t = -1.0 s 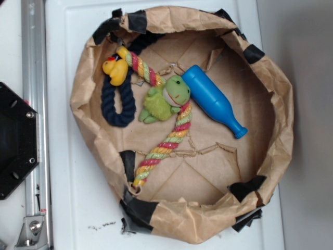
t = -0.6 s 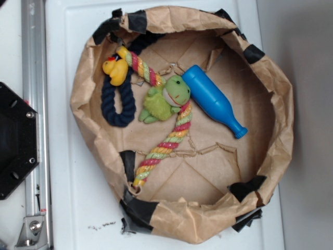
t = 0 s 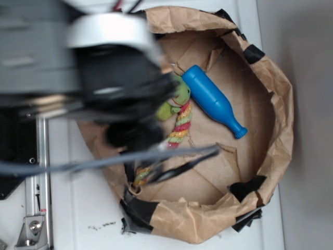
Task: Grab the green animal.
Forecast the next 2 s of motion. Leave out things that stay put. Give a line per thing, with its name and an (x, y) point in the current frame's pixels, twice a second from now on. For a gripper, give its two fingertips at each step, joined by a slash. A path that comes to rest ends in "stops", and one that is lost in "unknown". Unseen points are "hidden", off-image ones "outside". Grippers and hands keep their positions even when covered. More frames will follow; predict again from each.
green plush frog: (165, 99) (165, 99) (162, 97) (169, 103) (185, 116)
black robot gripper: (125, 60)/(125, 130) (170, 64)/(175, 108) (174, 78)/(173, 106) (184, 87)/(183, 111) (200, 96)/(200, 128)

